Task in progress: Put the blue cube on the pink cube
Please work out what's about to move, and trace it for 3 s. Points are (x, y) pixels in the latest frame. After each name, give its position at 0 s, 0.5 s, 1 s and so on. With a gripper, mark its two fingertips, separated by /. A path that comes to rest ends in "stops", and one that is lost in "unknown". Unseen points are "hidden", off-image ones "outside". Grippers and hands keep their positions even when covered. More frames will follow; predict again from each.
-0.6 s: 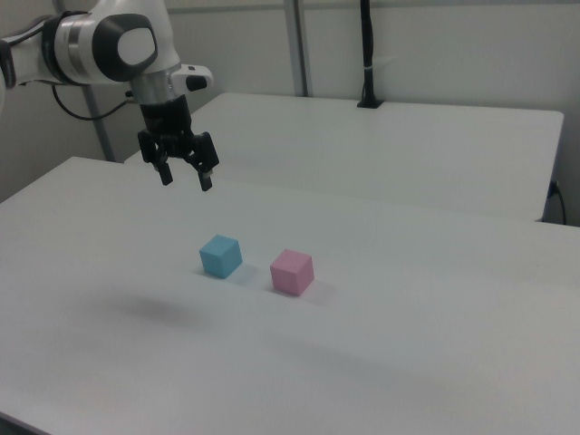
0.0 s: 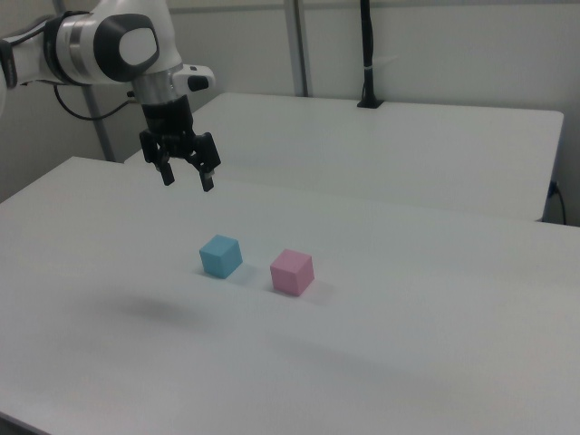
blue cube: (220, 256) (220, 256) (222, 255) (228, 251) (245, 249) (268, 249) (291, 249)
gripper: (210, 189)/(174, 184) (220, 199)/(187, 190) (230, 245)/(200, 236) (236, 264)/(215, 259) (269, 237)/(248, 235) (306, 250)/(280, 246) (312, 238)/(277, 232)

